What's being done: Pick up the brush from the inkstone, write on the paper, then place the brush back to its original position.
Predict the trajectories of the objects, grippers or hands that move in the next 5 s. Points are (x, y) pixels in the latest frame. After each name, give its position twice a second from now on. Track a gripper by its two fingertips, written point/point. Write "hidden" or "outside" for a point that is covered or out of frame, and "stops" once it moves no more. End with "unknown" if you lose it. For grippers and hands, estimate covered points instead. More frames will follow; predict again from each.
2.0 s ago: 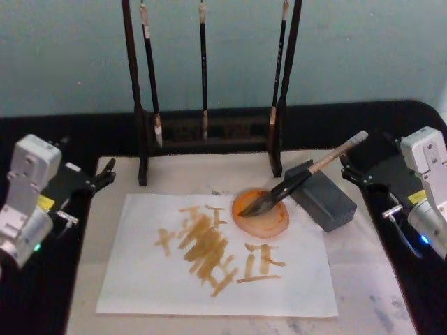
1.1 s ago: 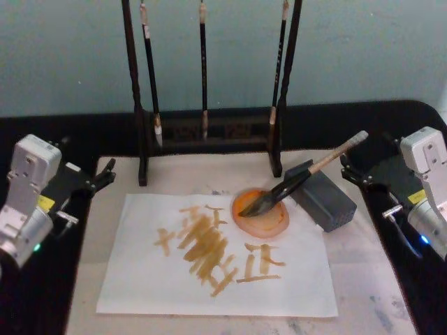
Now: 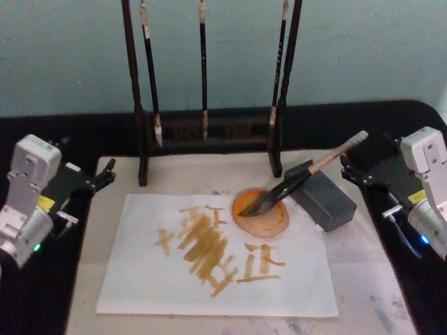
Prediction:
robot's right gripper: (342, 155)/(383, 132) (343, 156)/(384, 134) (341, 157)/(381, 149) (337, 151)/(369, 158) (330, 144)/(358, 159) (326, 139)/(351, 156) (323, 133)/(346, 152) (321, 137)/(343, 157) (320, 137)/(342, 157) (324, 140)/(338, 153) (330, 145)/(334, 149)

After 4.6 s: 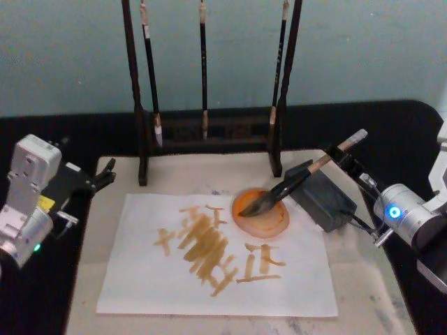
large calligraphy brush: (300, 176) (300, 175) (300, 174) (296, 162) (288, 141) (266, 136) (233, 140) (226, 152) (226, 153) (224, 156) (221, 161)
robot's right gripper: (325, 141)/(337, 152) (330, 145)/(334, 149) (330, 145)/(334, 149) (328, 133)/(333, 136) (315, 105)/(320, 107) (277, 92)/(284, 90) (237, 105)/(244, 102) (227, 118)/(234, 114) (226, 119)/(233, 116) (224, 122)/(231, 118) (221, 127)/(228, 123)

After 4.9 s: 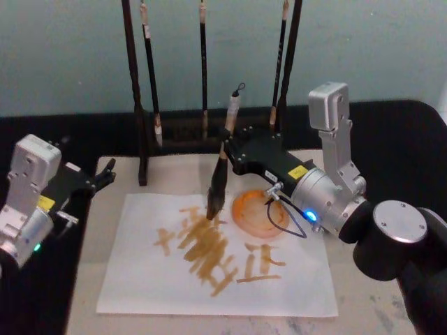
large calligraphy brush: (222, 160) (219, 165) (225, 155) (231, 145) (242, 138) (273, 142) (298, 151) (307, 158) (308, 158) (305, 163) (302, 166)
robot's right gripper: (222, 126)/(229, 122) (218, 131)/(225, 127) (214, 135)/(221, 130) (217, 126)/(224, 121) (252, 97)/(259, 93) (301, 93)/(307, 93) (324, 116)/(328, 119) (335, 127)/(339, 131) (338, 128)/(341, 132) (335, 132)/(338, 136) (332, 137)/(335, 140)

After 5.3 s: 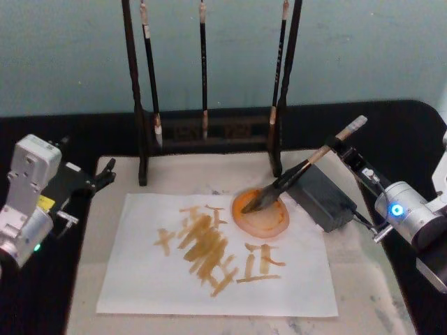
robot's right gripper: (332, 137)/(335, 141) (329, 133)/(336, 142) (324, 128)/(340, 146) (323, 128)/(341, 148) (331, 139)/(351, 159) (333, 148)/(364, 160) (312, 158)/(355, 152) (305, 169)/(349, 156) stops

